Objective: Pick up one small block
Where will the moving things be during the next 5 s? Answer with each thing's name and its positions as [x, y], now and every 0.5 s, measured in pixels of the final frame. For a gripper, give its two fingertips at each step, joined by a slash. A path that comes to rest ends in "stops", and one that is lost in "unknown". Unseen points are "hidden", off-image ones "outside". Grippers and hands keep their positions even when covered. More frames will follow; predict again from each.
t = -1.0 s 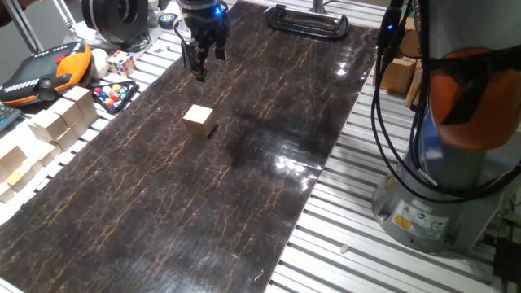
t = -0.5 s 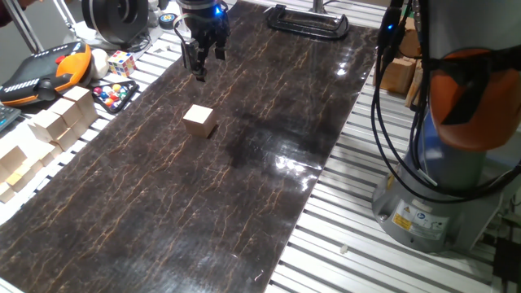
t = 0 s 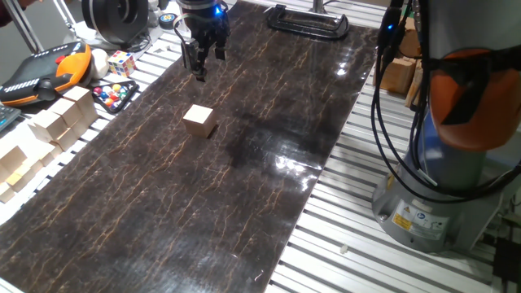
black robot gripper: [202, 80]/[221, 59] [205, 79]/[218, 65] [208, 78]/[214, 72] [208, 79]/[211, 76] [203, 89]/[206, 85] [200, 96]/[203, 93] [199, 100]/[203, 97] [200, 104]/[204, 100] [200, 104]/[204, 101] [198, 107]/[204, 100] [193, 113]/[204, 98]

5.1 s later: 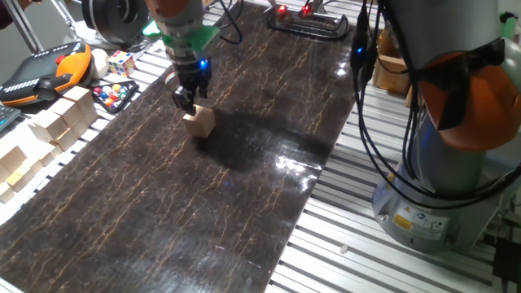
small wooden cube: [199, 120] [199, 120] [199, 120] [200, 121] [200, 121] [201, 118] [200, 108] [199, 101] [199, 100] [199, 94] [201, 79]
black robot gripper: [192, 115]/[204, 98] [189, 120]/[205, 98] [188, 126]/[204, 104] [189, 128]/[204, 106] [193, 128]/[205, 109] [193, 124]/[206, 106] [191, 113]/[205, 94] [189, 106]/[203, 87] [189, 105]/[203, 86] [189, 99]/[204, 79] [192, 85]/[206, 64]

